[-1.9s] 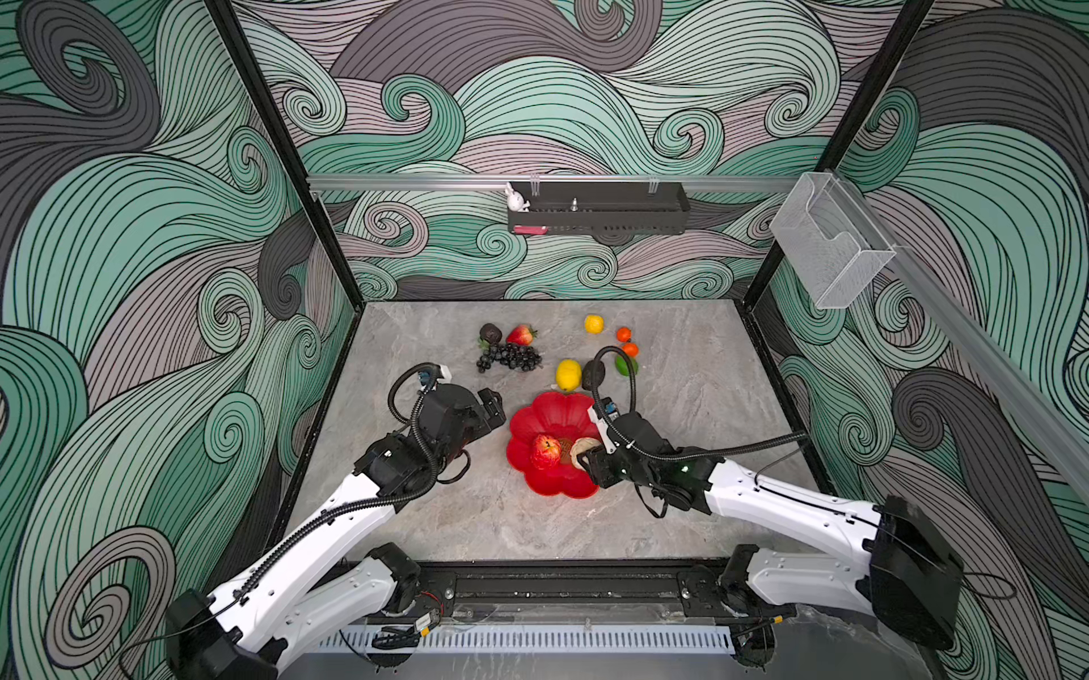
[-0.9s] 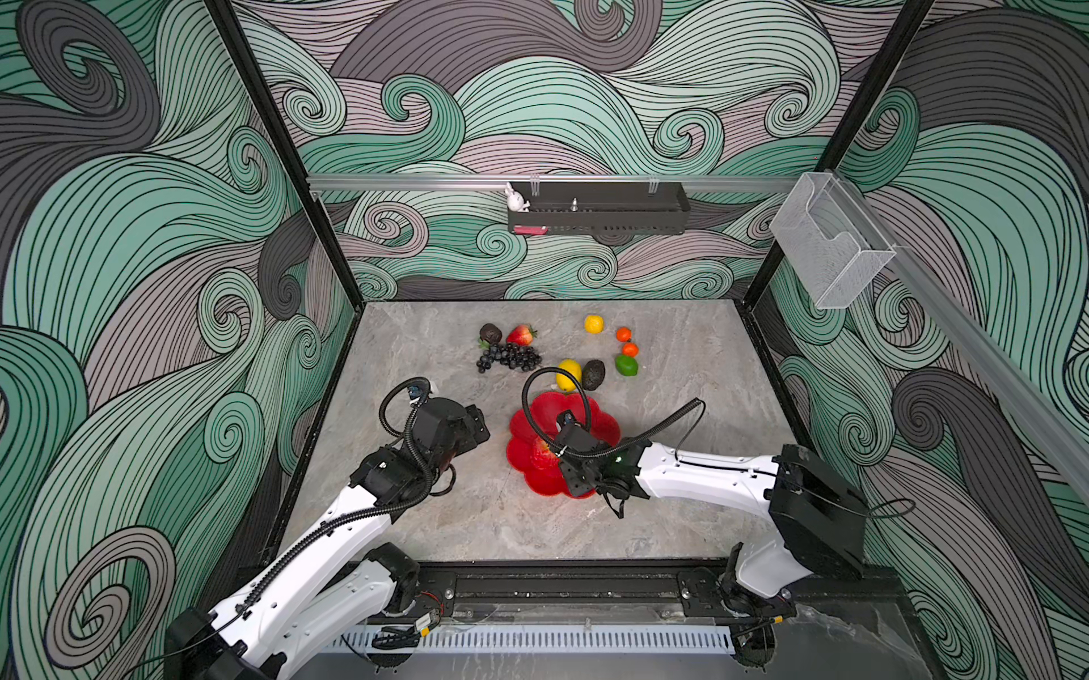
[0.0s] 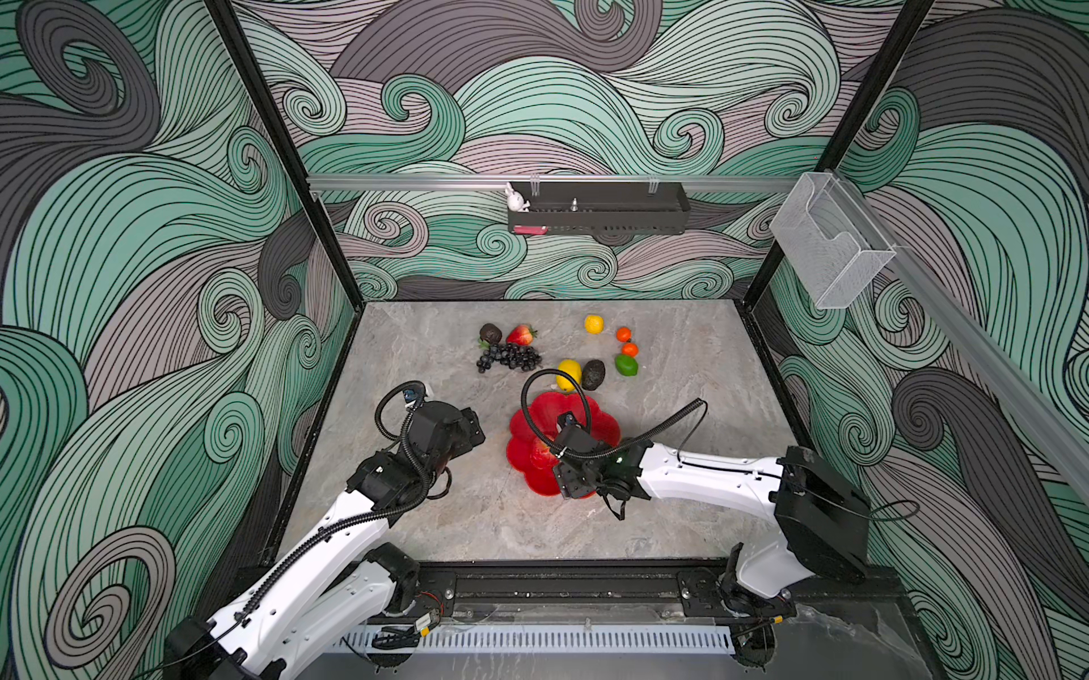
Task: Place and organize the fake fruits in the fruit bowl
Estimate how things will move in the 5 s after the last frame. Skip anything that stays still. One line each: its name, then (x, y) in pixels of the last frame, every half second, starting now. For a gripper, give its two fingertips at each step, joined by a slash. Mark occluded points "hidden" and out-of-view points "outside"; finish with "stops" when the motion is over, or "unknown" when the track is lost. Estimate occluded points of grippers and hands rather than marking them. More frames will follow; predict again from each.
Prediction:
dark mangosteen with green leaves: (490, 335) (490, 335) (490, 335) (490, 335) (490, 335) (490, 335) (485, 334) (461, 323) (482, 348) (523, 389) (544, 416)
robot's left gripper: (435, 434)/(474, 415) (437, 431)/(478, 415) (457, 387)/(494, 372) (466, 336)/(499, 330) (472, 327)/(501, 332) (478, 329)/(501, 333) (478, 330)/(496, 331) (451, 329)/(467, 318) (461, 355)/(470, 336) (520, 397)/(526, 378) (540, 426)/(548, 406)
robot's right gripper: (559, 477)/(590, 461) (562, 473)/(599, 454) (587, 448)/(625, 429) (595, 464)/(631, 447) (591, 476)/(625, 459) (587, 479)/(620, 463) (586, 479)/(619, 463) (586, 475)/(620, 460) (586, 461)/(618, 446) (577, 455)/(603, 443) (564, 451)/(582, 444)

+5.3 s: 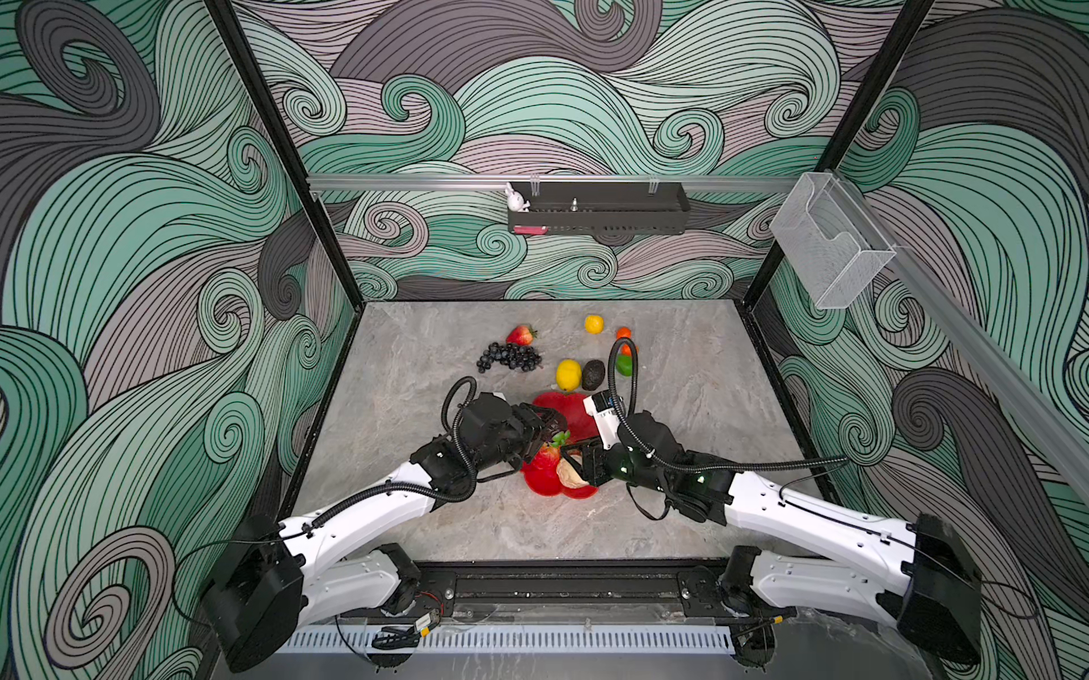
dark mangosteen with green leaves: (551, 425) (553, 425) (553, 427) (556, 430) (577, 432) (580, 430) (576, 429) (573, 428) (573, 434) stops
robot's left gripper: (547, 433)/(555, 413) (547, 432)/(556, 412) (549, 434)/(558, 415) (550, 436)/(559, 417) (533, 445)/(553, 416) (463, 430)/(497, 413) (429, 432)/(470, 423) (413, 438)/(456, 429) (405, 442)/(448, 431) stops
robot's right gripper: (561, 451)/(574, 445) (561, 452)/(570, 448) (561, 452)/(568, 450) (563, 452)/(567, 451) (584, 453)/(588, 452) (594, 446)/(598, 444) (592, 435)/(596, 432) (586, 436)/(589, 434) (587, 442)/(590, 440) stops

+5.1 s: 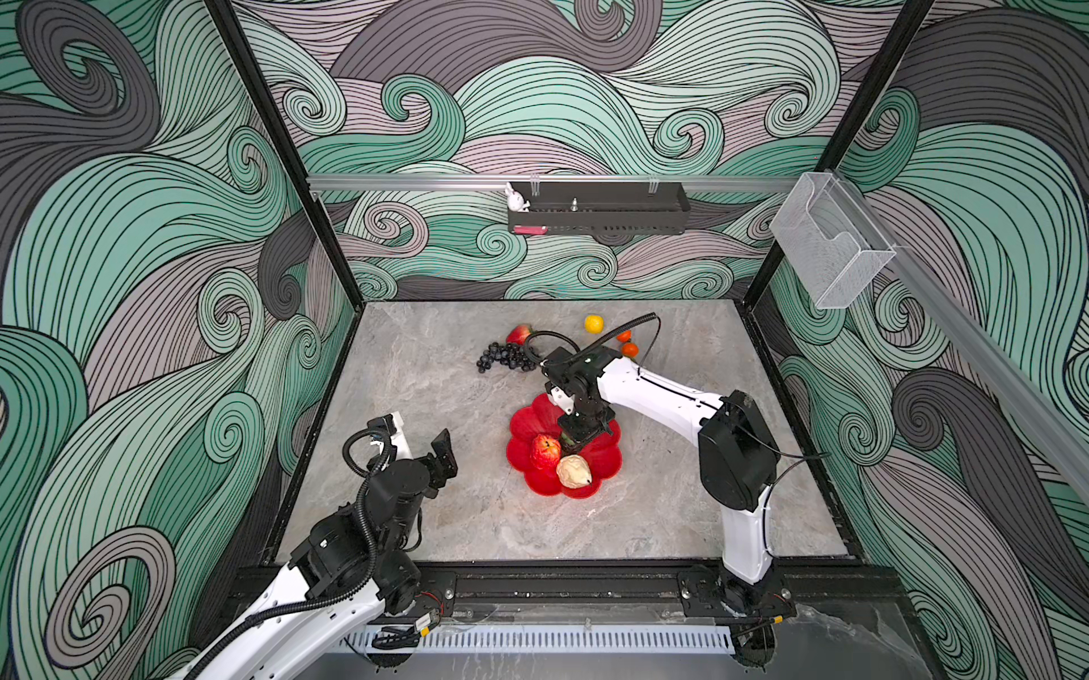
large yellow lemon: hidden (568, 374) (568, 374) (568, 374) (568, 374) (565, 374) (558, 371) (556, 367) (563, 374) (593, 415) (602, 422)
robot's left gripper: (405, 443)/(448, 432) (428, 431)/(471, 423) (495, 378)/(533, 375) (536, 372)/(570, 372) (550, 373)/(581, 373) (552, 379)/(580, 379) (552, 380)/(574, 379) (546, 345)/(569, 345) (556, 385)/(577, 393) (588, 418)/(603, 436) (597, 423)/(611, 445)
robot's right gripper: (579, 443)/(587, 438) (590, 419)/(606, 408) (614, 430)/(642, 418) (629, 434)/(663, 426) (629, 439)/(665, 432) (629, 440)/(666, 433) (629, 439)/(666, 432) (625, 431)/(662, 425) (623, 412)/(661, 415) (604, 418)/(634, 427) (590, 427)/(613, 432)

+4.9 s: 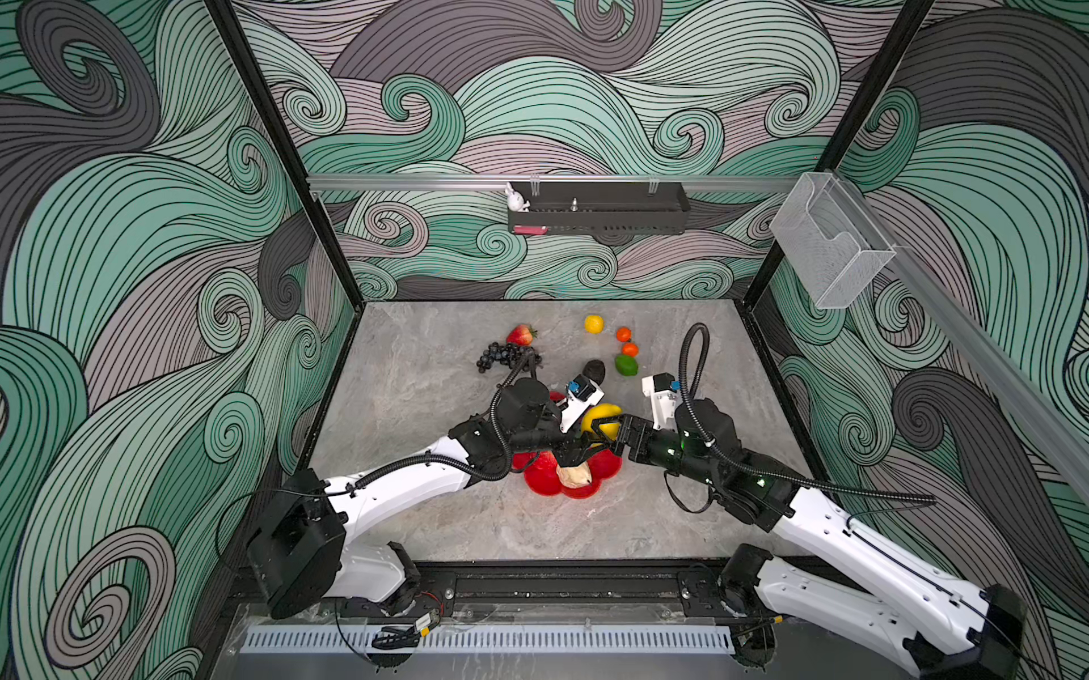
large yellow lemon: (602, 422) (602, 423) (604, 426) (614, 434) (606, 440) (602, 443) stops
robot's left gripper: (596, 422)/(609, 443) (597, 423)/(611, 446) (579, 419)/(601, 452) (515, 419)/(551, 442) (494, 424)/(535, 442) (491, 424)/(532, 442) (487, 424)/(529, 441) (484, 424)/(526, 439) (483, 424)/(524, 439) (480, 426)/(521, 440) (469, 426)/(510, 437)
robot's right gripper: (592, 424)/(616, 430) (592, 427)/(611, 430) (592, 426)/(612, 424) (607, 436)/(629, 434) (597, 441)/(619, 438) (592, 443)/(613, 441) (587, 445)/(609, 443) (586, 448)/(610, 446) (586, 446)/(615, 444) (610, 405)/(645, 404) (601, 373)/(633, 379)

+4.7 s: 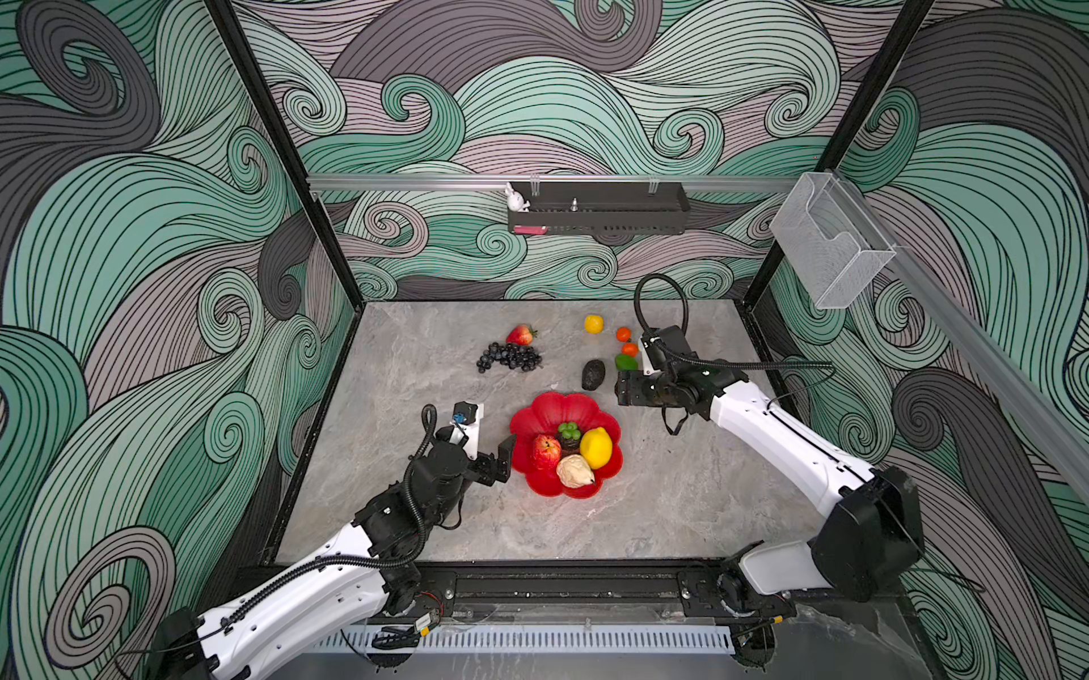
dark avocado: (592, 374) (592, 374) (592, 374) (594, 374) (599, 372) (602, 365) (592, 381) (578, 392) stops
robot's left gripper: (473, 424)/(515, 436) (470, 425)/(511, 436) (469, 425)/(512, 436) (467, 425)/(510, 436) (475, 426)/(517, 437) (481, 413)/(522, 422) (518, 394)/(555, 407) (549, 387)/(581, 402) (565, 391)/(590, 406) stops
robot's right gripper: (616, 390)/(652, 391) (591, 370)/(621, 376) (582, 368)/(609, 374) (587, 372)/(606, 376) (592, 368)/(611, 372) (596, 362)/(615, 368) (584, 374)/(598, 385) (569, 389)/(582, 399) stops

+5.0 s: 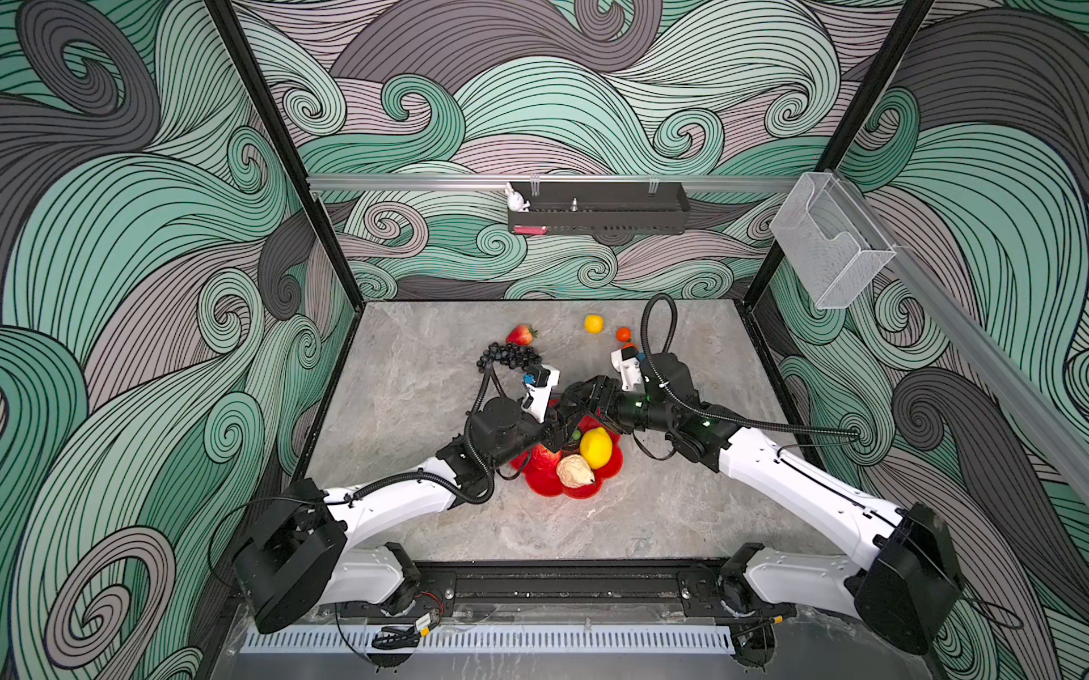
dark avocado: (575, 399) (557, 399) (552, 402) (551, 406) (550, 411) (546, 414) (540, 416) (533, 419) stops
robot's left gripper: (569, 397)/(585, 407) (548, 397)/(566, 407) (536, 394)/(553, 402) (544, 403)/(561, 409) (540, 412)/(557, 415) (543, 416)/(561, 419) (535, 416)/(554, 417) (522, 428)/(543, 428) stops
robot's right gripper: (567, 393)/(583, 407) (602, 379)/(622, 396) (614, 401)/(634, 419) stops

